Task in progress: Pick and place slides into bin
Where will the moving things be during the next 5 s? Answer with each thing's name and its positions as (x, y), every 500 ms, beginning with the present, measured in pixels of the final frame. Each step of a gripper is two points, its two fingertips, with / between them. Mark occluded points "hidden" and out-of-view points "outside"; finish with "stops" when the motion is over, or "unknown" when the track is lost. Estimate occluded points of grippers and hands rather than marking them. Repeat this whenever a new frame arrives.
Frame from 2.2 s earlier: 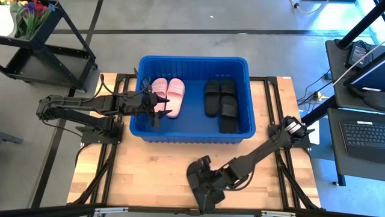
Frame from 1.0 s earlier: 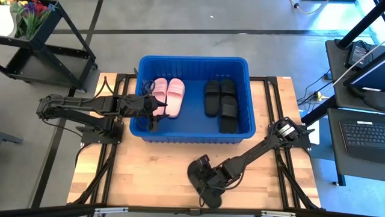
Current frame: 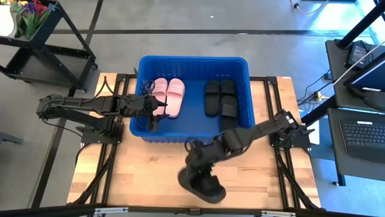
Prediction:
black slide sandal: (202, 185) (206, 107) (214, 99) (214, 107) (213, 112) (212, 113) (212, 114) stops
left gripper: (170, 115)/(167, 105) (170, 115)/(167, 105) (169, 113)/(167, 103) (169, 108)/(165, 99) (168, 107)/(165, 98) (168, 106)/(164, 97) (168, 105)/(164, 96) (168, 105)/(164, 96) (168, 105)/(164, 96) (168, 105)/(164, 95) (168, 101)/(163, 93)
right gripper: (191, 179)/(190, 175) (205, 104)/(205, 99) (213, 98)/(214, 94) (212, 103)/(213, 99) (212, 108)/(212, 103) (212, 109)/(212, 105) (212, 110)/(212, 106) (212, 111)/(212, 104) (211, 110)/(211, 102) (209, 110)/(209, 101) (208, 108)/(208, 99)

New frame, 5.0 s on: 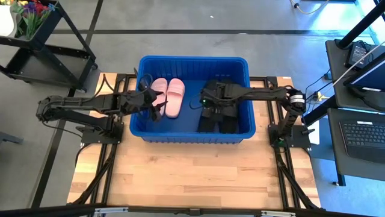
right gripper: (208, 108)/(208, 99) (208, 107)/(208, 98) (208, 110)/(205, 102) (205, 120)/(203, 112) (202, 123)/(201, 116) (201, 124)/(200, 116) (203, 123)/(202, 116) (205, 123)/(204, 116) (207, 123)/(205, 115) (206, 119)/(204, 112) (204, 112)/(203, 104)

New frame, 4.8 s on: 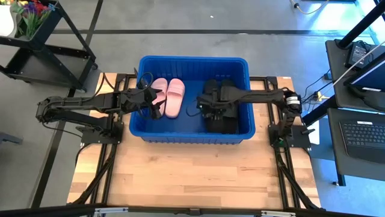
left gripper: (167, 99)/(162, 90) (167, 99)/(162, 90) (167, 99)/(162, 90) (167, 99)/(162, 90) (167, 99)/(162, 91) (167, 99)/(162, 91) (167, 99)/(162, 91) (167, 99)/(162, 91) (165, 98)/(160, 90) (150, 93)/(146, 85) (136, 93)/(131, 86)
right gripper: (205, 116)/(203, 108) (204, 105)/(202, 98) (204, 99)/(202, 92) (205, 93)/(202, 87) (204, 96)/(202, 89) (205, 99)/(203, 92) (206, 100)/(205, 93) (206, 99)/(204, 92) (209, 91)/(207, 83) (228, 76)/(227, 68) (242, 85)/(245, 78)

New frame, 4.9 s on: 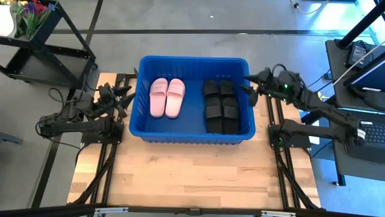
left gripper: (136, 93)/(132, 86) (134, 93)/(129, 87) (133, 91)/(127, 86) (133, 89)/(126, 85) (131, 88)/(122, 83) (119, 81)/(109, 75) stops
right gripper: (240, 85)/(242, 77) (249, 87)/(254, 80) (254, 88)/(262, 82) (255, 88)/(263, 82) (256, 89)/(263, 83) (258, 87)/(266, 80) (260, 85)/(269, 80) (262, 84)/(271, 80) stops

